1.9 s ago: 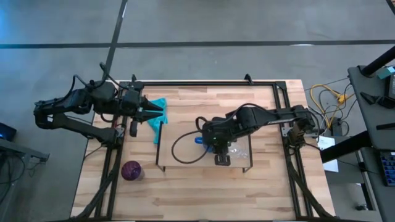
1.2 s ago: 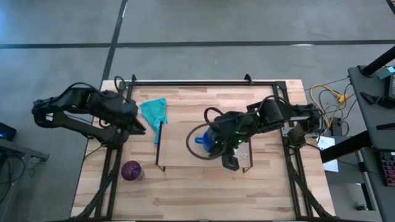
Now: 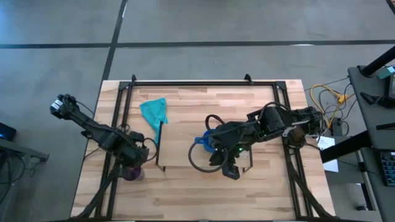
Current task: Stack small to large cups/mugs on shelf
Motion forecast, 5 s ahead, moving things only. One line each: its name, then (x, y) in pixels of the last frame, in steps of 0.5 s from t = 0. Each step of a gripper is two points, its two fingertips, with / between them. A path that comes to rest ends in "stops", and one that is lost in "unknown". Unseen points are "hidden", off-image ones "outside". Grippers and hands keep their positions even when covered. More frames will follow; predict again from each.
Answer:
purple plastic cup: (133, 171) (133, 171) (133, 171) (133, 171) (134, 173) (137, 178) (152, 172) (165, 156) (173, 142) stops
robot's left gripper: (138, 160)/(137, 163) (139, 162)/(138, 165) (139, 162)/(138, 165) (137, 161)/(136, 164) (139, 162)/(138, 165) (139, 169)/(139, 169) (151, 157)/(151, 157) (169, 140)/(169, 140) (170, 132)/(170, 132) stops
robot's right gripper: (211, 164)/(210, 162) (211, 166)/(211, 163) (211, 166)/(211, 163) (211, 166)/(211, 163) (211, 166)/(211, 163) (211, 166)/(211, 163) (211, 166)/(211, 163) (212, 166)/(211, 163) (210, 154)/(210, 152) stops

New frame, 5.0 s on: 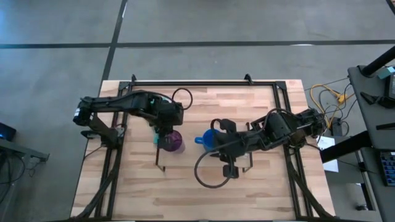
robot's left gripper: (171, 131)/(171, 131) (173, 130)/(174, 132) (174, 128)/(174, 132) (175, 130)/(175, 133) (163, 116)/(163, 120) (133, 97)/(133, 101) (102, 88)/(102, 91) (108, 99)/(108, 102) (104, 101)/(103, 104) (108, 104)/(107, 107) (111, 105)/(111, 107)
robot's right gripper: (211, 155)/(211, 152) (213, 156)/(213, 154) (213, 156)/(213, 153) (213, 156)/(213, 153) (214, 154)/(214, 151) (237, 129)/(238, 126) (244, 127)/(244, 125) (255, 136)/(254, 133) (266, 132)/(265, 130) (268, 133)/(267, 131) (264, 137)/(263, 135)

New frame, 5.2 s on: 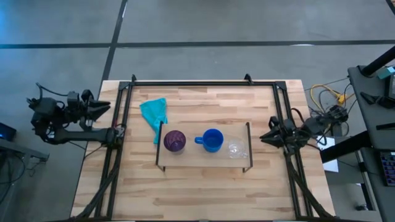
robot's left gripper: (113, 104)/(113, 107) (125, 107)/(125, 109) (135, 111)/(135, 113) (143, 114)/(143, 116) (148, 116)/(149, 118) (152, 117)/(153, 119) (154, 119)/(155, 121) stops
robot's right gripper: (261, 140)/(260, 138) (259, 141)/(258, 139) (257, 136)/(257, 134) (255, 127)/(256, 125) (254, 127)/(254, 125) (254, 127)/(254, 125) (254, 128)/(254, 126) stops

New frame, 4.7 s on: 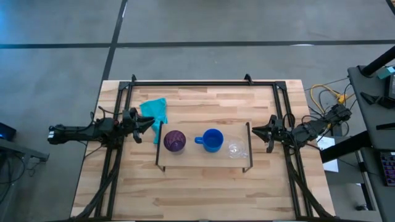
robot's right gripper: (252, 130)/(252, 128) (252, 130)/(252, 128) (254, 128)/(254, 127) (254, 143)/(254, 141) (258, 155)/(257, 153) stops

